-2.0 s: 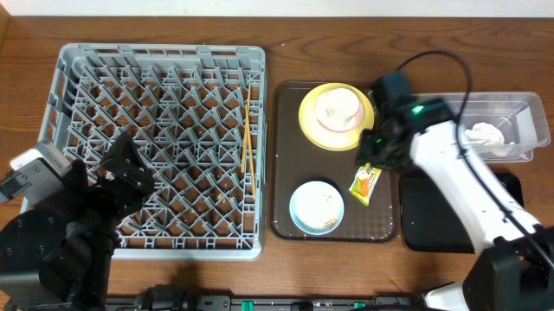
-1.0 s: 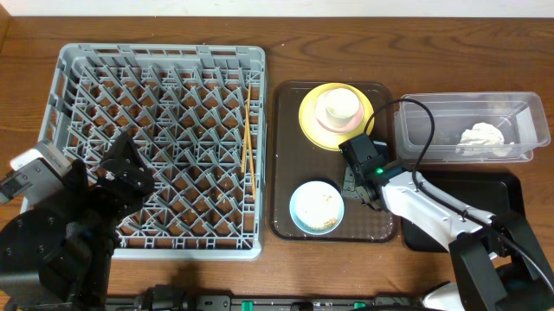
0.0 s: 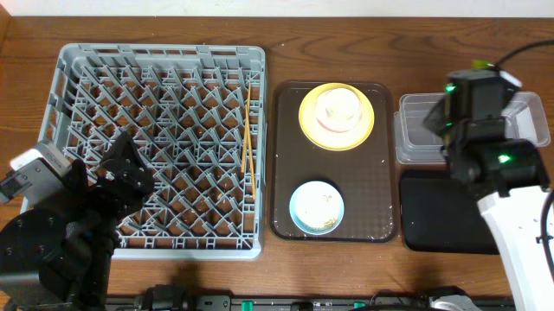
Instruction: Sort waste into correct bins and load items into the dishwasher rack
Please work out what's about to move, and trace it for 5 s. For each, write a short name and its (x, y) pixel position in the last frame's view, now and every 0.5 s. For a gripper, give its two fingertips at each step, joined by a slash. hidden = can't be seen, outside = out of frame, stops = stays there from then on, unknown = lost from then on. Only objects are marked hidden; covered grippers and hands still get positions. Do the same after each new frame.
yellow snack wrapper: (473, 85) (472, 138) (467, 136) (449, 142) stops
light blue bowl: (317, 207) (317, 207) (317, 207) (317, 207) (317, 207) (317, 207) (318, 206) (327, 200) (333, 195) (336, 191) (339, 191)
robot's right gripper: (459, 107)/(459, 107) (479, 127)/(479, 127) (456, 132)/(458, 135) (462, 101)/(485, 132) (431, 116)/(456, 126) (304, 214)/(322, 205) (292, 229)/(309, 217) (299, 231)/(317, 219) (329, 213)/(352, 204) (312, 204)/(331, 198) (316, 208)/(327, 204)

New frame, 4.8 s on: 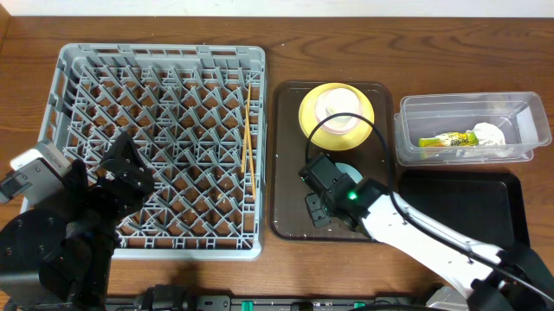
light blue bowl: (338, 189) (340, 193) (342, 197) (343, 200) hidden (426, 186) (465, 191) (497, 194) (496, 193) (490, 189) (484, 178)
rice and food scraps: hidden hidden hidden hidden hidden hidden hidden (492, 201) (495, 204) (485, 211) (466, 218)
robot's right gripper: (314, 204)/(329, 199) (320, 207)/(322, 206) (322, 213)/(325, 212) (327, 211)/(327, 211) (349, 190)/(349, 190) (425, 173)/(425, 173) (477, 175)/(477, 175) (488, 173)/(488, 173) (505, 173)/(505, 173) (496, 180)/(496, 180) (499, 166)/(499, 166)

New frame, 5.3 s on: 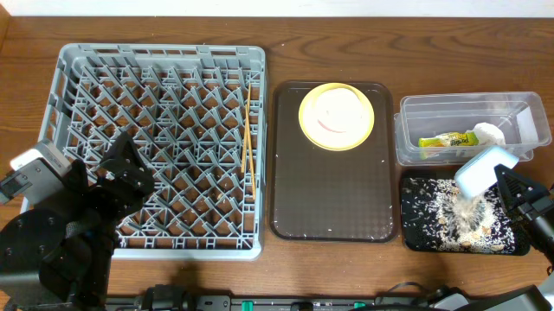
light blue bowl: (486, 171) (485, 172) (484, 172) (464, 165) (385, 145) (348, 172) (326, 187) stops
robot's left gripper: (83, 144)/(131, 125) (83, 144)/(131, 125) (83, 144)/(131, 125) (83, 144)/(131, 125) (83, 144)/(131, 125) (83, 144)/(131, 125) (83, 144)/(131, 125) (83, 144)/(131, 125) (83, 144)/(131, 125) (83, 144)/(132, 125) (170, 146)/(203, 130)
robot's right gripper: (501, 164)/(501, 164) (498, 166)/(498, 166) (503, 163)/(503, 163) (484, 158)/(484, 158) (345, 150)/(345, 150) (319, 185)/(319, 185) (302, 190)/(321, 183) (432, 124)/(466, 137) outside outside outside

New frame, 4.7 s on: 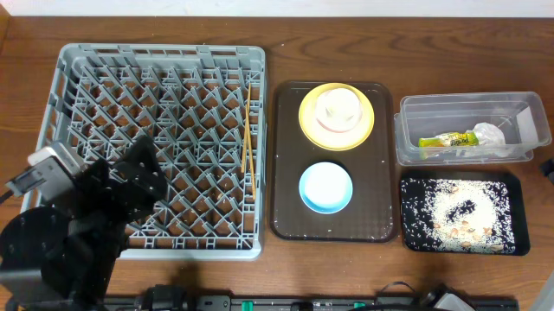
light blue bowl: (325, 187) (325, 187) (325, 187) (325, 187) (325, 187) (325, 187) (325, 187) (326, 187) (328, 187) (315, 131) (273, 67)
robot's left gripper: (107, 144)/(152, 129) (208, 157)/(241, 143) (314, 189)/(352, 195) (347, 199)/(383, 211) (359, 180)/(376, 185) (361, 190)/(375, 196) (360, 192)/(368, 196) (359, 198)/(365, 201) (361, 197)/(362, 198) (368, 141)/(368, 142) (255, 24)/(255, 24)

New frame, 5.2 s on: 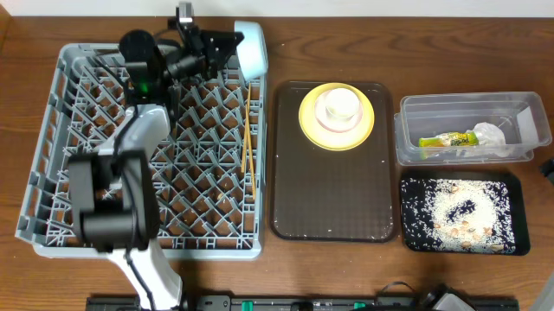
light blue bowl: (251, 50) (243, 73) (235, 85) (234, 87) hidden (234, 87) stops
robot's left gripper: (244, 33)/(244, 32) (234, 53)/(233, 49) (202, 55)/(195, 34) (189, 3)/outside (258, 36)/(289, 25) (322, 110)/(362, 120) (310, 138)/(336, 143) (331, 133)/(332, 133) (331, 141)/(331, 141) (339, 124)/(340, 124) (334, 132)/(335, 132)

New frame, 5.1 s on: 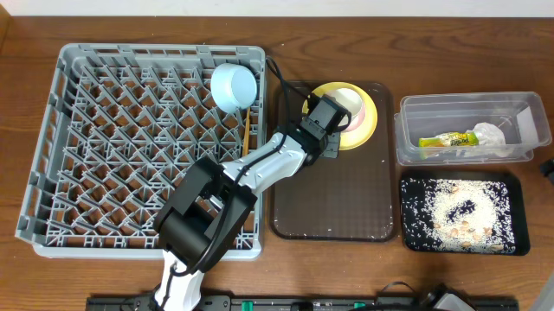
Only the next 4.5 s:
yellow plate: (339, 116) (332, 134) (341, 181) stops
pink bowl: (342, 111) (334, 128) (345, 175) (342, 176) stops
white cup: (345, 105) (338, 122) (350, 169) (347, 175) hidden hidden hidden hidden hidden (274, 112)
robot's left gripper: (336, 130)/(336, 130) (331, 153)/(331, 153) (330, 202)/(331, 203) (338, 189)/(345, 192) (353, 168)/(366, 173) (371, 177)/(384, 183) (373, 181)/(375, 182) (366, 164)/(367, 165) (307, 83)/(308, 83) (276, 88)/(277, 88)

